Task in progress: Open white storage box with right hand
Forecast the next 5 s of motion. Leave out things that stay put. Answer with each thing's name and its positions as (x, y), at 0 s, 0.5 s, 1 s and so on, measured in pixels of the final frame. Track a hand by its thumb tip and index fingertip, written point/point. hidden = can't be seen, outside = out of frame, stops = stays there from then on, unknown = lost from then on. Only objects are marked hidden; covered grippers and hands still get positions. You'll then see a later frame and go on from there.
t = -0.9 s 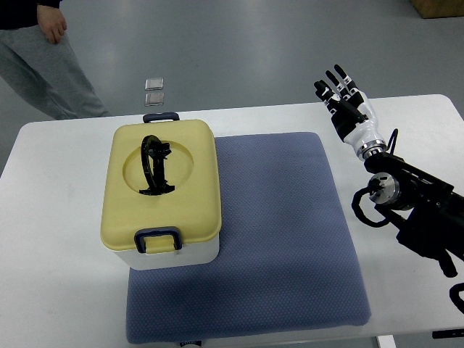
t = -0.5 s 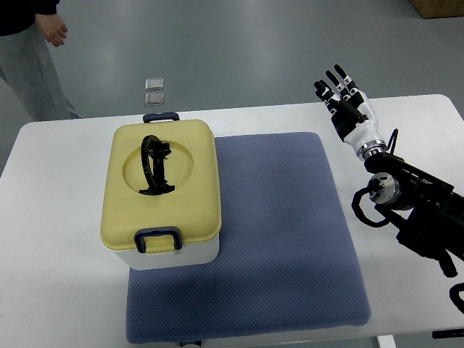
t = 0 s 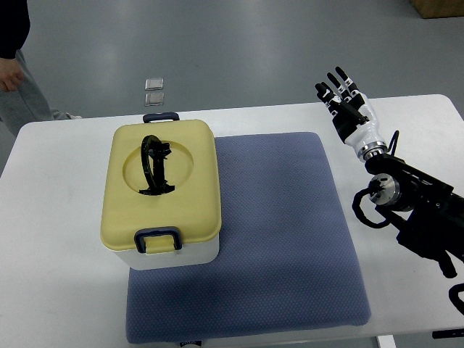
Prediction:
yellow lid with black handle: (161, 185) (161, 185) (161, 185) (161, 185) (161, 185) (161, 185) (161, 185) (161, 185) (161, 185) (160, 184) (154, 172)
white and black robot hand: (332, 104)/(318, 88) (322, 85)/(305, 68) (311, 66)/(292, 49) (281, 55)/(257, 30) (186, 90)/(146, 34) (165, 154)/(81, 125) (170, 177)/(105, 170) (164, 168)/(120, 173) (163, 171)/(137, 177) (161, 169)/(143, 177) (162, 145)/(142, 149)

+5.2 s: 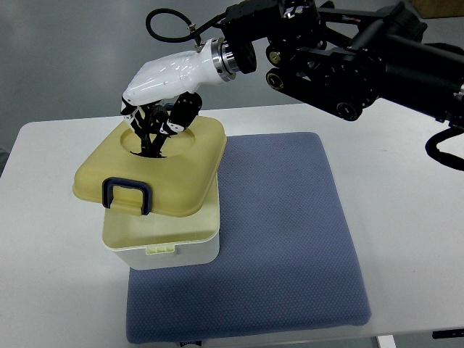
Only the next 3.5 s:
yellow lid with black handle: (151, 165) (194, 109) (255, 118) (278, 150) (277, 177) stops
white and black robot hand: (162, 133)/(141, 136) (212, 75)/(193, 75) (275, 90)/(255, 88) (289, 130)/(272, 130) (279, 162)/(261, 162) (276, 164)/(248, 146) (287, 144)/(253, 113) (315, 103)/(292, 88)
human hand: outside outside (20, 57)/(24, 61) (20, 58)/(24, 62) (24, 56)/(27, 61) (26, 50)/(29, 56) (22, 45)/(25, 50) (24, 37)/(27, 42)

